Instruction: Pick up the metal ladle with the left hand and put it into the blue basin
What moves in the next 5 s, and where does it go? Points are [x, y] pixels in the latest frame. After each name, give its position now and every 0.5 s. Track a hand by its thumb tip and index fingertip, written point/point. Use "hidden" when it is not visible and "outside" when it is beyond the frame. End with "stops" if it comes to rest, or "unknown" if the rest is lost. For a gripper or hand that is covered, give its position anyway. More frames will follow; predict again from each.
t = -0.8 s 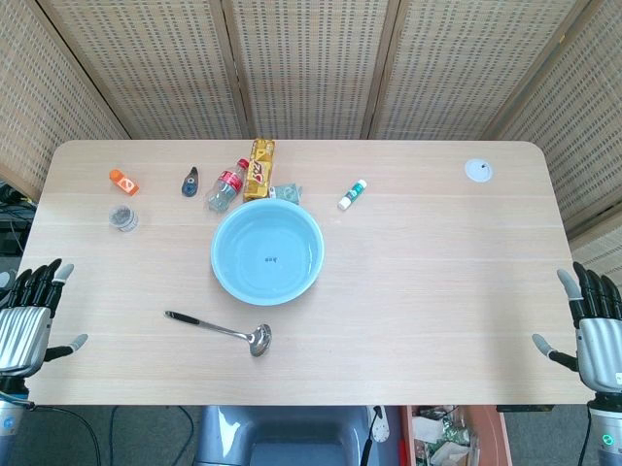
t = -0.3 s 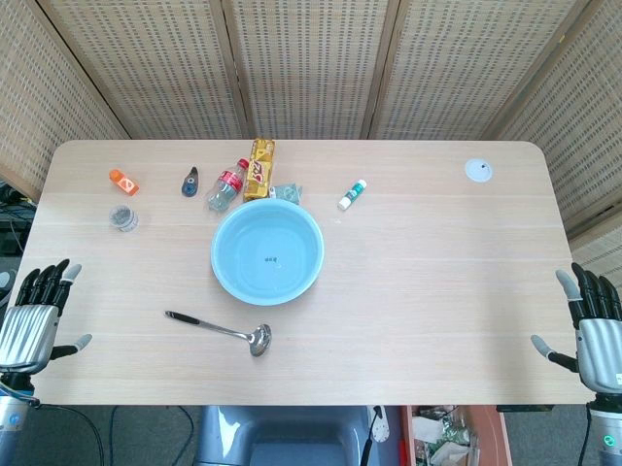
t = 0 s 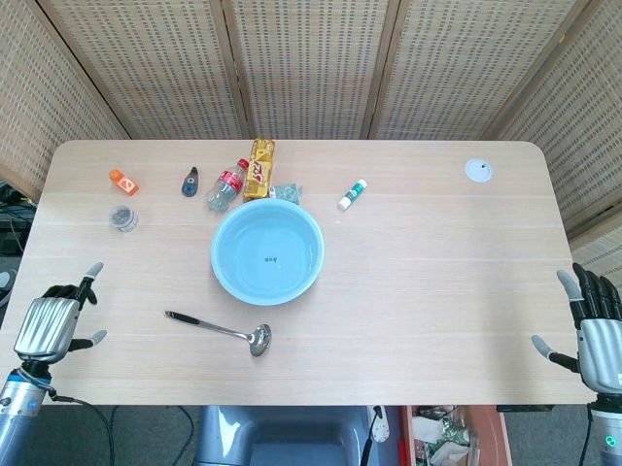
metal ladle with black handle: [224, 331] [224, 331] [224, 331] [224, 331] [224, 331] [224, 331] [224, 330] [224, 326] [228, 315] [232, 268] [235, 243]
left robot hand: [105, 332]/[101, 263] [155, 329]/[165, 288] [171, 328]/[176, 307] [181, 325]/[187, 310] [188, 323]/[194, 312] [191, 322]/[196, 313] [192, 320]/[197, 312] [189, 314]/[194, 304] [191, 302]/[196, 291] [193, 255]/[197, 244] [200, 230]/[204, 220]
right robot hand: [534, 337]/[559, 272] [534, 336]/[561, 270] [534, 335]/[561, 269] [534, 335]/[561, 269] [534, 336]/[562, 269] [535, 336]/[562, 269] [534, 336]/[562, 269] [534, 336]/[562, 269] [533, 337]/[561, 270] [534, 334]/[562, 268] [539, 328]/[567, 262]

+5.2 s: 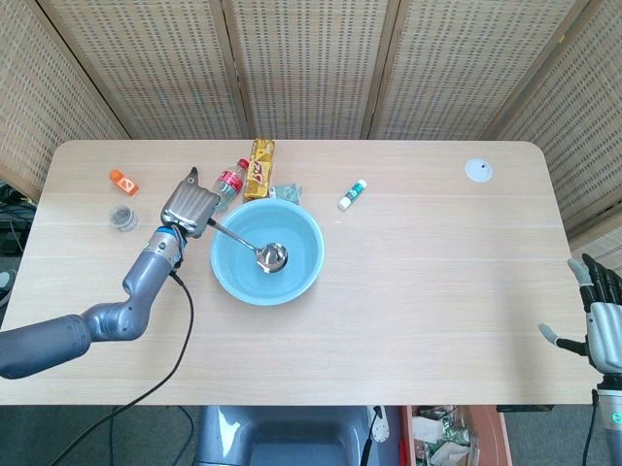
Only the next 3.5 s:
metal ladle with black handle: [238, 239] [249, 245] [254, 250] [253, 252] [252, 247] [249, 242] [242, 230] [239, 225]
left robot hand: [206, 226]/[210, 217] [225, 233]/[229, 223] [231, 238]/[235, 228] [229, 240]/[234, 230] [222, 233]/[227, 224] [217, 228]/[221, 218] [209, 216]/[214, 206] [206, 211]/[211, 201]

